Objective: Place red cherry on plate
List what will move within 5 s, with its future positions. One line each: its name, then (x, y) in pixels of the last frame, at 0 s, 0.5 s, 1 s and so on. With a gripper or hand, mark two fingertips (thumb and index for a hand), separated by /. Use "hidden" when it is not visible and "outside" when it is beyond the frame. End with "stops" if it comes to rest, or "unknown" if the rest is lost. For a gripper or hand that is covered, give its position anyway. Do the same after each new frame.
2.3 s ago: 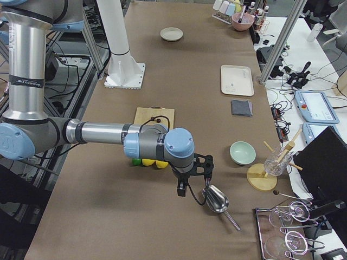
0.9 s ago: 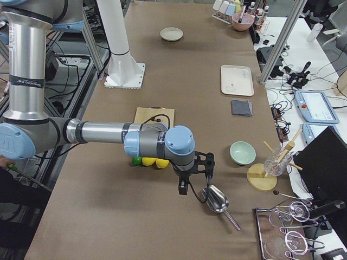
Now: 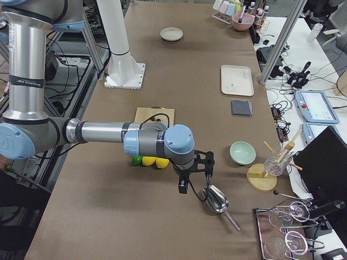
human hand: (10, 165)/(6, 171) outside outside outside outside outside (23, 164)/(18, 168) (22, 163)/(17, 166) stops
robot's left gripper: outside/(190, 0) outside/(190, 0) outside/(190, 0) outside/(190, 0) outside/(190, 1) outside/(191, 1) (192, 3)/(190, 7) (184, 20)/(182, 22) (176, 28)/(174, 30) (174, 31)/(171, 33) (173, 33)/(172, 34)

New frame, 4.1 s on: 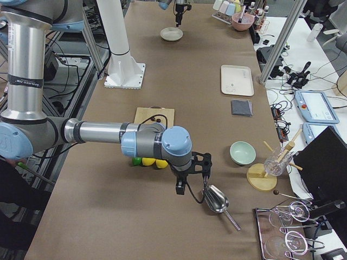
cream round plate: (171, 34) (172, 35) (172, 35) (173, 35) (178, 34) (185, 48) (193, 61) (191, 66) (189, 71) (186, 75) (186, 76)
robot's left gripper: (176, 28)/(173, 30) (174, 32)/(171, 33) (173, 34)/(172, 34) (172, 34)/(172, 34) (179, 31)/(179, 31) (192, 41)/(192, 41) (190, 58)/(190, 58) (182, 68)/(182, 68) (182, 70)/(182, 70) (186, 67)/(187, 69) (197, 58)/(197, 62)
robot's right gripper: (185, 169)/(183, 190) (185, 169)/(182, 190) (184, 169)/(182, 190) (184, 169)/(182, 190) (184, 169)/(182, 190) (184, 167)/(182, 188) (184, 167)/(182, 188) (184, 166)/(182, 187) (188, 151)/(186, 170) (191, 128)/(189, 145) (185, 111)/(180, 126)

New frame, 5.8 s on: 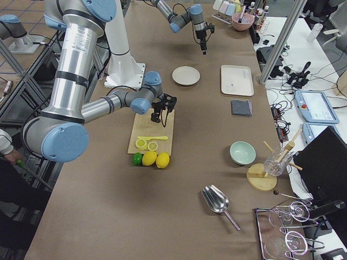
dark red cherry: (153, 119) (153, 119) (153, 119) (153, 118) (155, 115) (162, 102) (170, 88) (182, 75) stops
dark red cherry: (158, 120) (158, 120) (158, 120) (159, 120) (160, 117) (167, 104) (174, 91) (187, 77) stops
human hand: (21, 159)/(15, 165) (20, 159)/(14, 165) (20, 159)/(14, 165) (19, 160)/(13, 165) (18, 160)/(12, 166) (15, 162)/(10, 168) (12, 163)/(7, 170) (8, 170)/(3, 176) outside outside outside
robot's left gripper: (202, 53)/(201, 57) (202, 52)/(201, 57) (202, 52)/(201, 57) (202, 53)/(201, 57) (202, 53)/(201, 57) (202, 53)/(201, 57) (205, 47)/(203, 52) (207, 36)/(205, 41) (209, 28)/(207, 33) (209, 25)/(206, 31) (206, 22)/(204, 27)
robot's right gripper: (164, 111)/(159, 123) (158, 112)/(153, 123) (155, 115)/(151, 123) (154, 117)/(153, 119) (154, 118)/(154, 119) (157, 111)/(157, 111) (170, 89)/(170, 89) (182, 75)/(182, 75) (183, 74)/(183, 74) (182, 74)/(182, 75) (189, 65)/(186, 73)

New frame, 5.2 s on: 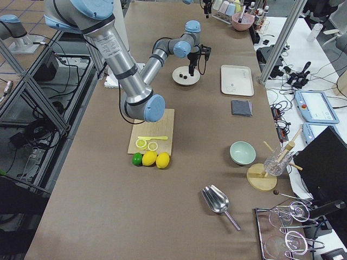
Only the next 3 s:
robot's left gripper: (205, 17)/(203, 21) (204, 1)/(201, 6) outside stops
robot's right gripper: (195, 68)/(192, 77) (205, 102)/(205, 114) (200, 140)/(201, 156) (192, 170)/(193, 190) (191, 174)/(191, 194) stops

